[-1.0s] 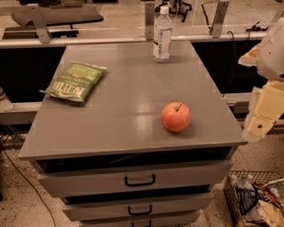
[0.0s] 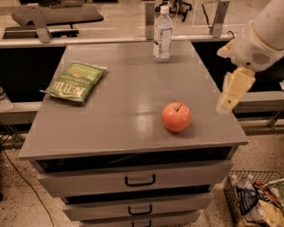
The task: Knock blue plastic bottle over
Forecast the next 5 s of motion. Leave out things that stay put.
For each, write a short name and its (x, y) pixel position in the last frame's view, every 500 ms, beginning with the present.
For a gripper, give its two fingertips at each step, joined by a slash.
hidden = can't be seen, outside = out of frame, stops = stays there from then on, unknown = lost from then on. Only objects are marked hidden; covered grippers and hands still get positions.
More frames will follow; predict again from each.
robot gripper: (222, 111)/(219, 53) (202, 91)/(204, 45) (193, 79)/(199, 39) (185, 75)/(197, 38) (177, 71)/(195, 36) (168, 59)/(186, 32) (162, 51)/(179, 28) (156, 47)/(172, 27) (151, 44)/(165, 26) (146, 41)/(159, 25) (149, 36)/(158, 24)

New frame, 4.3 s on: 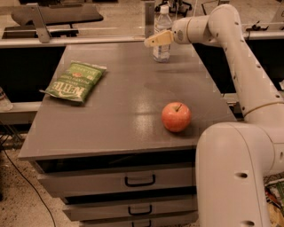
clear plastic bottle with blue label: (162, 36) (163, 34) (163, 32) (165, 29) (169, 31) (167, 44) (163, 58) (160, 64) (154, 64) (146, 70) (142, 80)
robot gripper: (146, 43)/(159, 26) (148, 38)/(158, 25) (151, 33)/(158, 23) (154, 28)/(158, 21) (158, 31)/(162, 23) (156, 46)/(160, 35) (151, 61)/(155, 48) (148, 67)/(152, 54) (144, 69)/(147, 55) (148, 71)/(145, 48) (150, 72)/(147, 40)

